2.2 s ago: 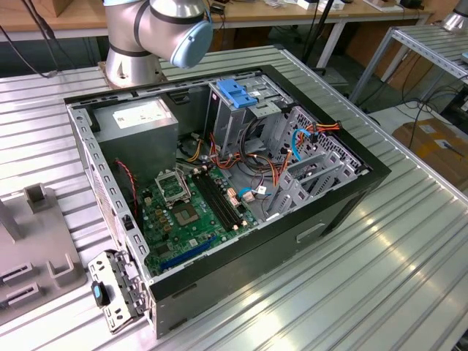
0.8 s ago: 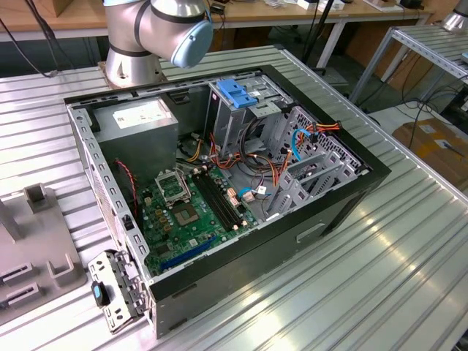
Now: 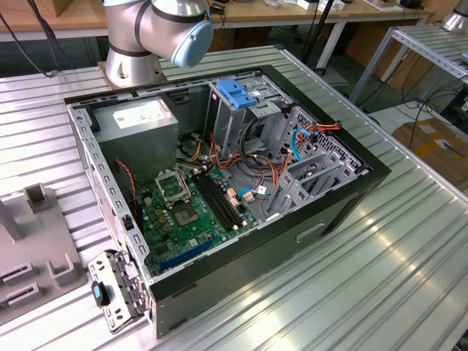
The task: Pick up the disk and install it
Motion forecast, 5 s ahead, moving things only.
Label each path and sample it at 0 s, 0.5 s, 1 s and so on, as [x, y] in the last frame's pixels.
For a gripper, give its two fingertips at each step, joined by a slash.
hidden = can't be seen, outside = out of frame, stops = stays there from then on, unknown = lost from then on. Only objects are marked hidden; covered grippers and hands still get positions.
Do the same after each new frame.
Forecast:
hard disk in blue caddy: hidden hidden hidden hidden hidden hidden hidden [1, 122] [2, 119] [4, 111] [8, 95]

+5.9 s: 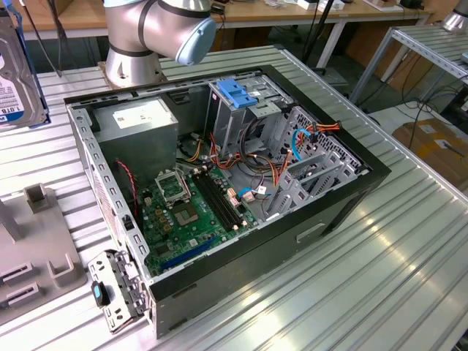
hard disk in blue caddy: [13, 76] [15, 75] [16, 73] [17, 72] [21, 70] [27, 69] [34, 68] [40, 67] stops
gripper: outside outside outside outside outside [4, 29]/[10, 42] [17, 28]/[23, 40] [25, 28]/[31, 40] stops

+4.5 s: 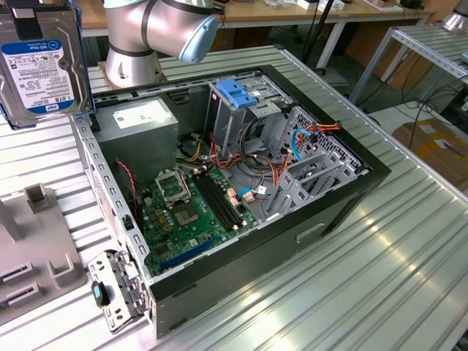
hard disk in blue caddy: [42, 67] [44, 67] [45, 67] [53, 65] [65, 64] [78, 62] [90, 60] [96, 60] [100, 59] [105, 59] [106, 58]
gripper: [26, 28]/[32, 40] [27, 28]/[32, 40] [31, 27]/[37, 39] [40, 27]/[46, 38] [53, 26]/[60, 37] [75, 24]/[82, 35] [89, 23]/[97, 34] [100, 23]/[107, 33] stops

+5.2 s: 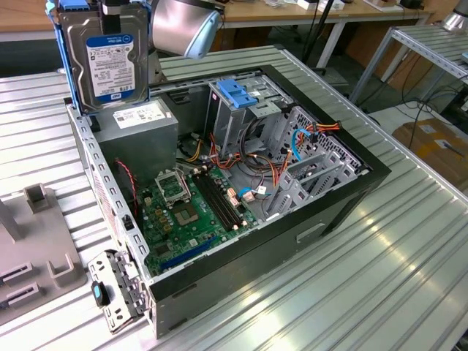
hard disk in blue caddy: [106, 58] [112, 57] [119, 57] [128, 55] [137, 54] [149, 53] [161, 52] [173, 50] [180, 50] [186, 49] [193, 49]
gripper: [104, 22]/[112, 33] [112, 22]/[119, 32] [123, 21]/[131, 31] [137, 20]/[145, 30] [138, 20]/[146, 30] [143, 20]/[151, 29] [156, 19]/[165, 28] [175, 17]/[183, 27] [193, 16]/[201, 25] [196, 16]/[205, 25] [196, 16]/[205, 25]

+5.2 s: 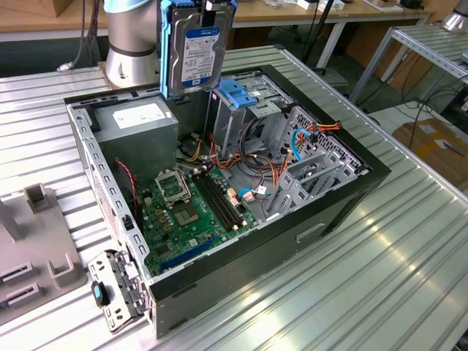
hard disk in blue caddy: [195, 48] [198, 48] [200, 48] [202, 47] [205, 47] [206, 47] [210, 46] [212, 46] stops
gripper: [197, 16]/[206, 25] [199, 16]/[208, 25] [200, 16]/[209, 25] [205, 16]/[213, 24] [207, 15]/[216, 24] [210, 15]/[219, 24] [213, 15]/[222, 24] [215, 15]/[224, 23] stops

